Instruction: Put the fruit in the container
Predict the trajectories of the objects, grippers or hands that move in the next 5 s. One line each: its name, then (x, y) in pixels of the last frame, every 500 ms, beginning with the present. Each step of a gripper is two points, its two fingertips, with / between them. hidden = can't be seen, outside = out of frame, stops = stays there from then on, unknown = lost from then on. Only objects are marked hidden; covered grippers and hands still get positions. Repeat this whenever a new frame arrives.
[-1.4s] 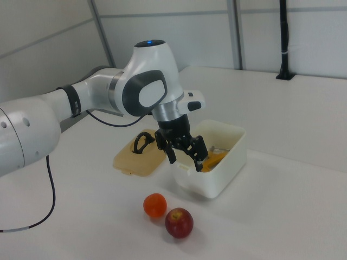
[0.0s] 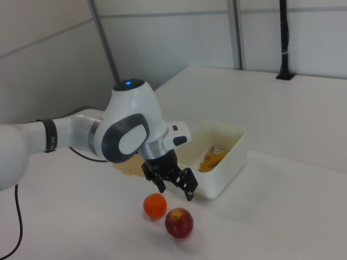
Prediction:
red apple: (179, 223) (179, 223) (179, 217) (180, 210) (184, 192) (193, 155) (205, 164) (206, 170) (205, 173) stops
orange: (155, 205) (155, 205) (155, 205) (155, 205) (155, 205) (155, 205) (155, 205) (155, 205) (155, 205) (155, 205) (158, 192)
gripper: (191, 198)/(165, 191) (195, 208)/(170, 202) (195, 223)/(170, 218) (192, 229)/(168, 225) (194, 189)/(171, 184) (205, 159)/(184, 152) (209, 160)/(187, 151) (198, 170)/(176, 161) (176, 191)/(153, 185) (161, 202)/(138, 198) (163, 209)/(141, 207)

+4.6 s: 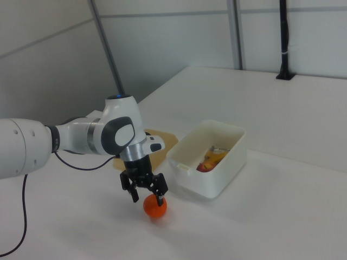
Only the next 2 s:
orange: (155, 205) (159, 188) (163, 172) (168, 155) (185, 151)
gripper: (161, 205)/(138, 201) (165, 210)/(143, 208) (166, 206)/(147, 205) (176, 163)/(158, 159) (193, 155)/(174, 148)

